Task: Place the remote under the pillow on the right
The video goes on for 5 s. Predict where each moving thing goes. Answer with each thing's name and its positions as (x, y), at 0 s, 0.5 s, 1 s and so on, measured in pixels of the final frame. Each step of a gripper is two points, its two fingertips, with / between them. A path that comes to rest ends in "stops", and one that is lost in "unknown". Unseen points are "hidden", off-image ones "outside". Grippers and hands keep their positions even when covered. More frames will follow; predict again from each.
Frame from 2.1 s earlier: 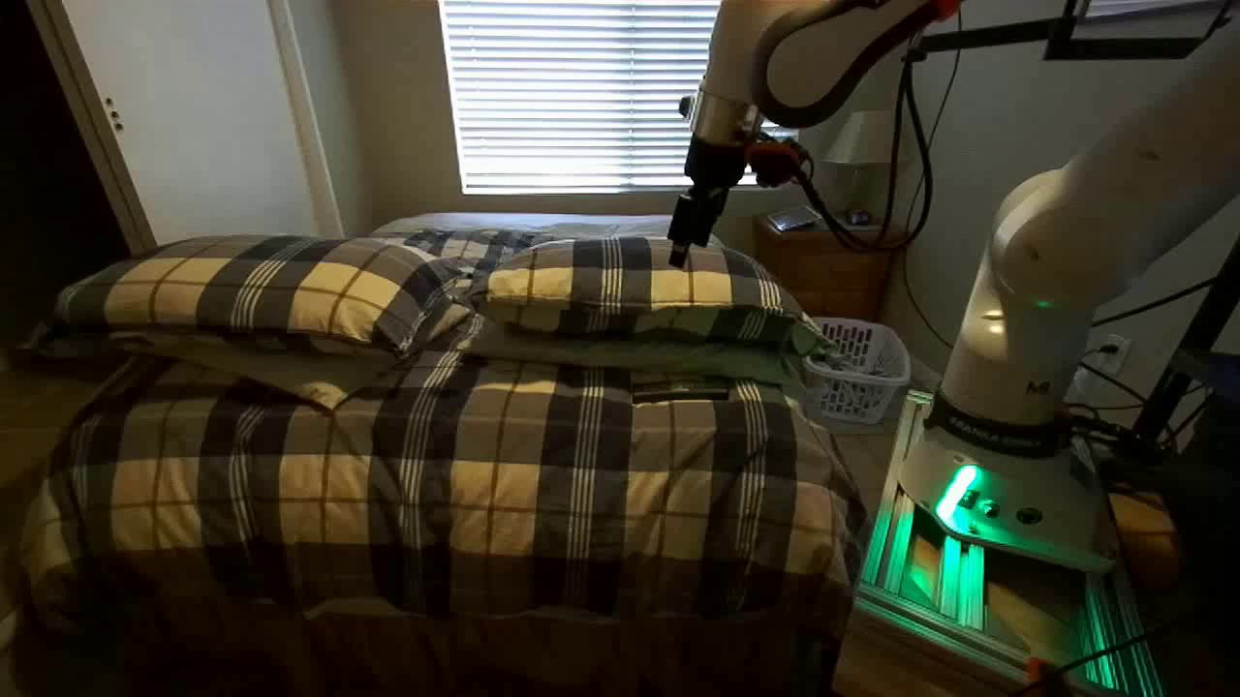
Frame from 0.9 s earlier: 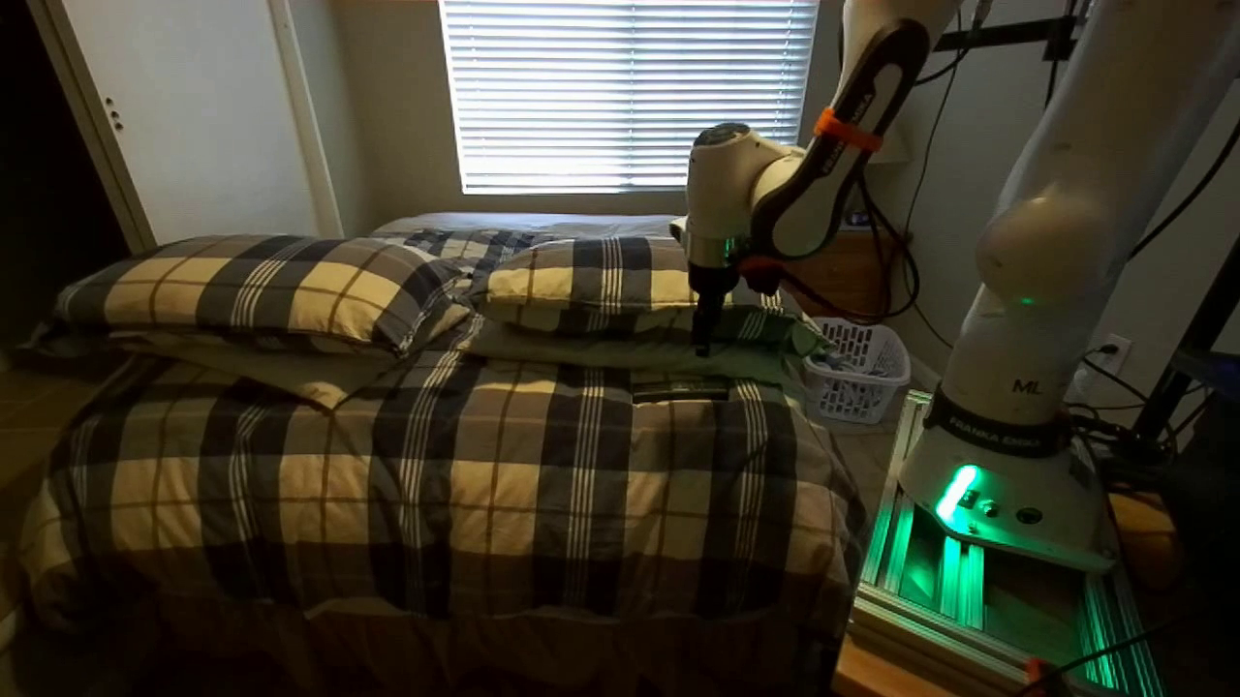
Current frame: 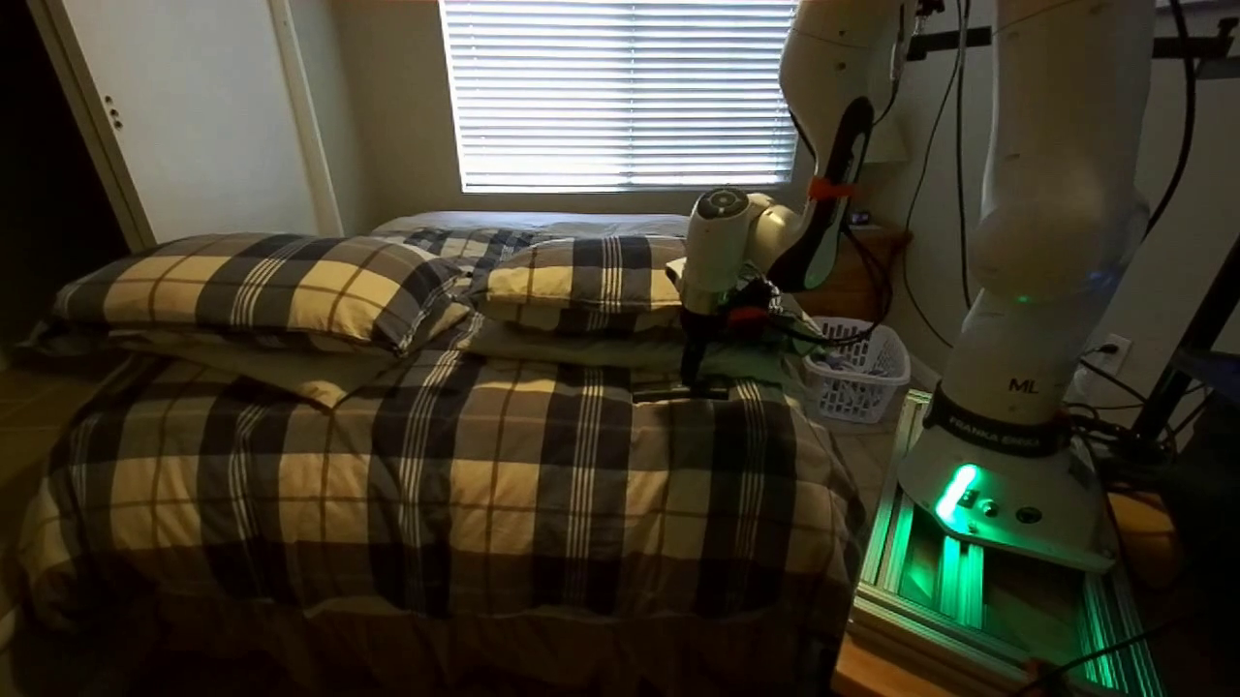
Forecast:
black remote control: (680, 395) (680, 395) (678, 397) (669, 395) (659, 392) (648, 392) (639, 395) (629, 398) stops
gripper: (698, 352)/(688, 384) (675, 369)/(664, 401) (658, 389)/(649, 415) (648, 401)/(644, 411) (634, 400)/(633, 403) (617, 382)/(612, 391) (623, 381)/(608, 403) (625, 386)/(604, 410) (634, 400)/(613, 421) stops

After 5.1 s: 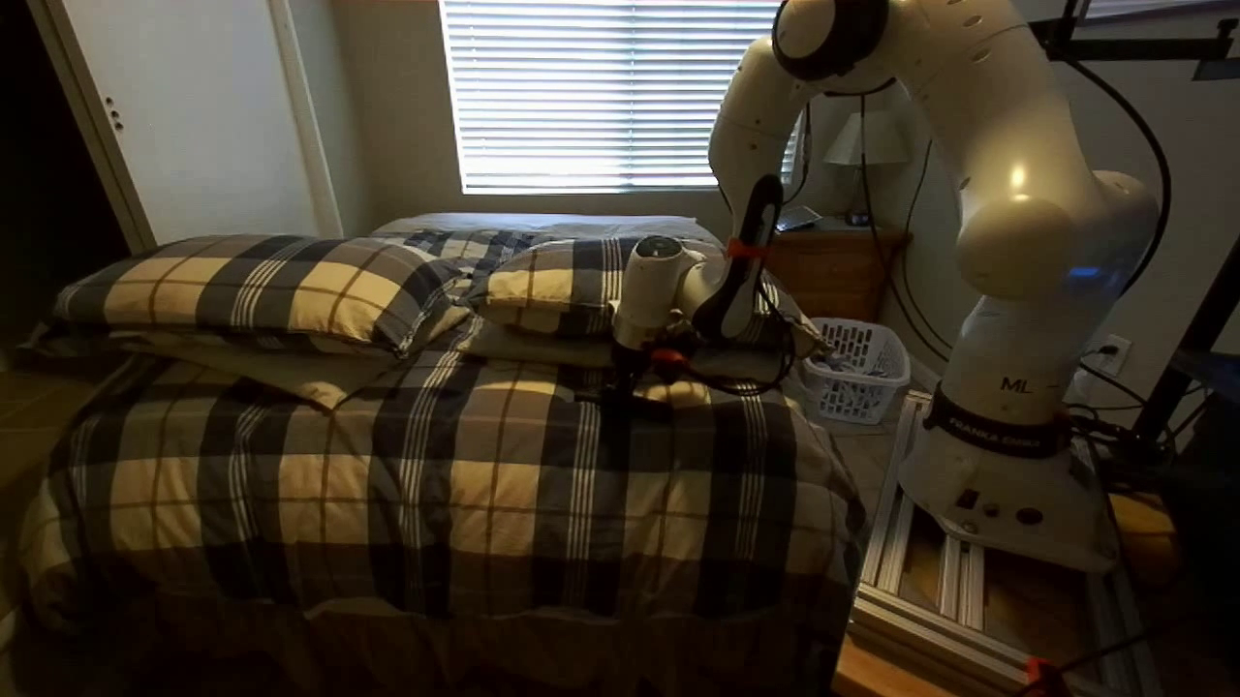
black remote control: (622, 403) (620, 403) (620, 405) (621, 405) (621, 405) (622, 405) (622, 405) (626, 409) (638, 418) (648, 412) (646, 410)
gripper: (626, 400)/(612, 418) (623, 401)/(615, 415) (618, 382)/(603, 409) (614, 388)/(600, 411) (609, 392)/(598, 409) (606, 382)/(591, 406) (602, 394)/(593, 408) (605, 400)/(598, 416) (614, 414)/(616, 432) stops

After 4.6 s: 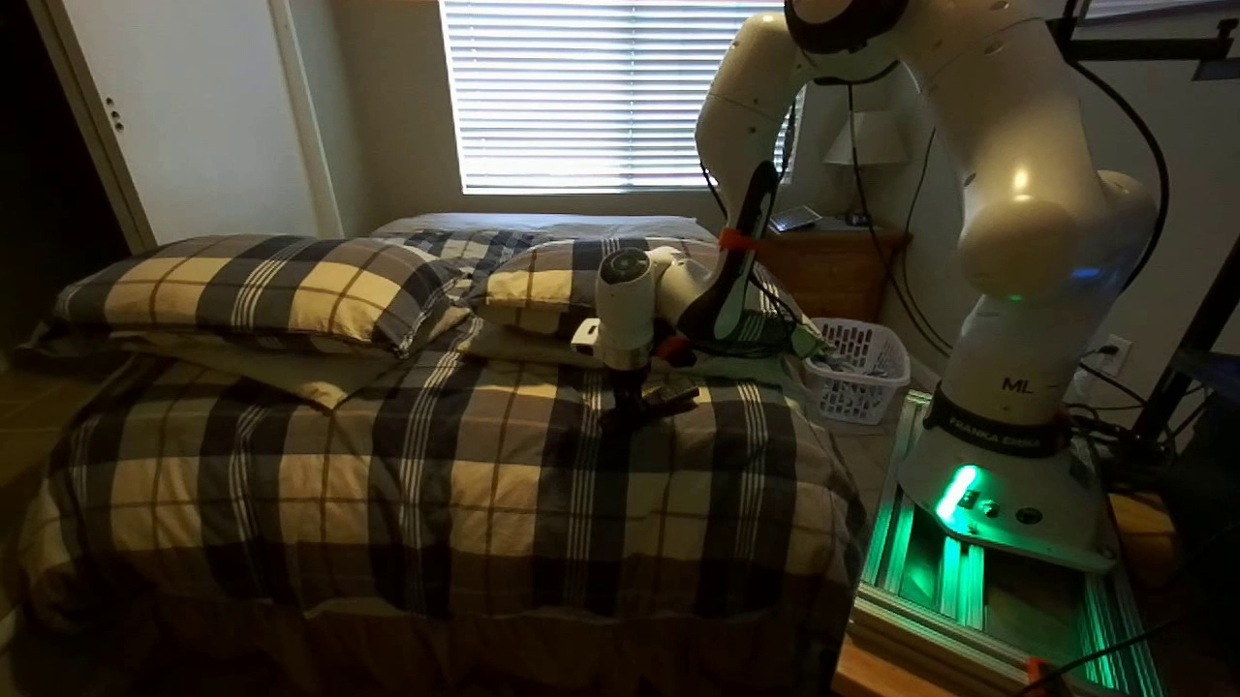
black remote control: (649, 410) (645, 409) (637, 408) (608, 404) (607, 397) (608, 390) (613, 379) (605, 360) (597, 346) (592, 335) (588, 327)
gripper: (621, 408)/(632, 427) (618, 405)/(631, 423) (611, 403)/(626, 421) (585, 390)/(606, 406) (580, 379)/(602, 392) (596, 380)/(618, 392) (607, 377)/(630, 386) (591, 359)/(613, 369) (592, 344)/(612, 358) (593, 329)/(608, 347) (588, 315)/(599, 336)

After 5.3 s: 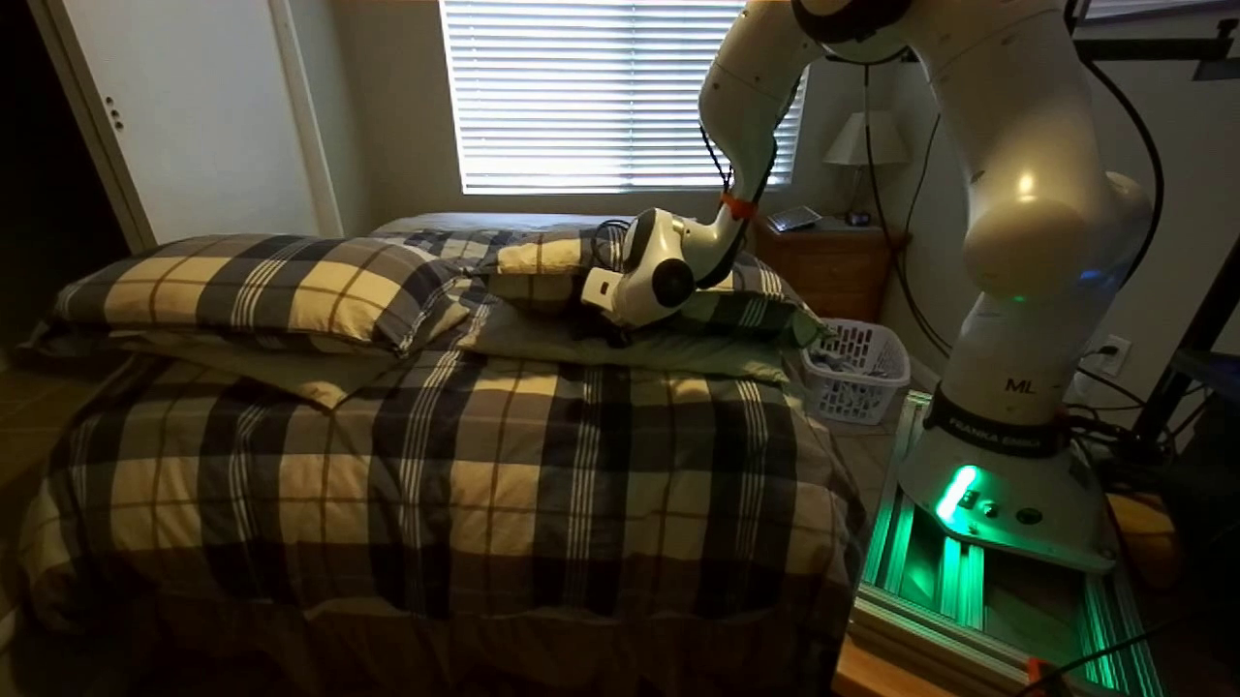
gripper: (588, 311)/(599, 334) (588, 297)/(604, 334) (587, 294)/(603, 331) (588, 294)/(602, 332) (593, 297)/(604, 336) (608, 298)/(615, 339) (620, 308)/(624, 344) (627, 320)/(630, 356) (634, 343)/(634, 356) (635, 352)/(635, 353) (644, 351)/(644, 352)

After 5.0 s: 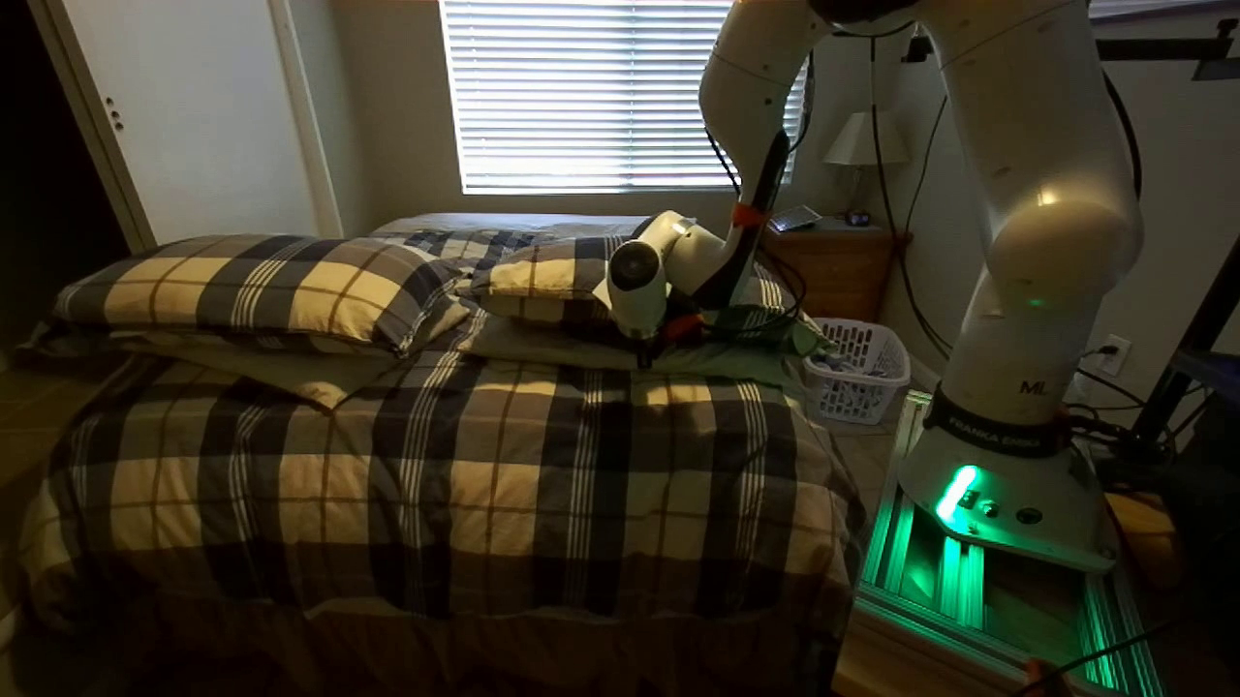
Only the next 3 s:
gripper: (644, 351)/(644, 352) (643, 346)/(643, 346) (641, 344)/(642, 346) (630, 349)/(630, 371) (629, 327)/(626, 366) (635, 269)/(628, 311) (652, 209)/(640, 254)

